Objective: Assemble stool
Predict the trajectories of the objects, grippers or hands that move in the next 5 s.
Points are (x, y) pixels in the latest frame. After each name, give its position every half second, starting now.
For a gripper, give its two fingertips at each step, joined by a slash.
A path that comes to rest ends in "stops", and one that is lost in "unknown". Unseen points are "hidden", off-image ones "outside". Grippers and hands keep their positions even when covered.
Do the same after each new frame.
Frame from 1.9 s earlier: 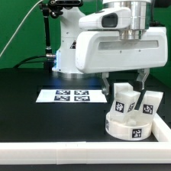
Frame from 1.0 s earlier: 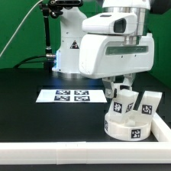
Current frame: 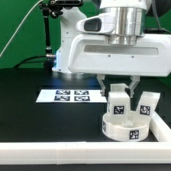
white round stool seat: (126, 126) (129, 126) stops
white stool leg: (119, 108) (120, 108) (124, 108) (123, 108) (122, 107) (122, 107) (124, 109) stops
white stool leg: (146, 109) (148, 107) (148, 105) stops
white stool leg: (120, 100) (118, 100) (116, 101) stops
gripper: (108, 96)/(124, 97) (115, 96)/(131, 97) (121, 95)/(135, 98) (124, 96)/(133, 98) (128, 96)/(130, 98) (131, 96)/(125, 98) (134, 88)/(125, 93) (129, 87)/(132, 92) (122, 86)/(143, 89) (114, 87)/(145, 89) (113, 88)/(146, 88)

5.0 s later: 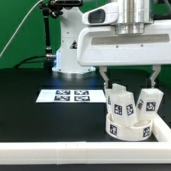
white stool leg: (124, 109) (124, 109) (124, 109) (124, 109) (123, 109) (124, 109) (127, 109) (131, 109) (133, 109) (137, 109) (141, 109)
white stool leg: (149, 105) (149, 105) (149, 105) (148, 105) (147, 106) (147, 106) (147, 105) (148, 104) (147, 103) (143, 102) (137, 100)
white stool leg: (116, 100) (116, 100) (116, 100) (116, 100) (115, 101) (114, 101) (114, 101) (114, 101) (114, 101) (112, 101) (110, 102)
gripper: (113, 88)/(146, 88) (113, 92)/(141, 90) (112, 98)/(136, 95) (115, 100)/(129, 99) (114, 99)/(130, 99) (115, 99)/(132, 100) (122, 97)/(136, 100) (124, 97)/(135, 101) (130, 97)/(134, 101) (139, 98)/(135, 101) (144, 98)/(138, 101)

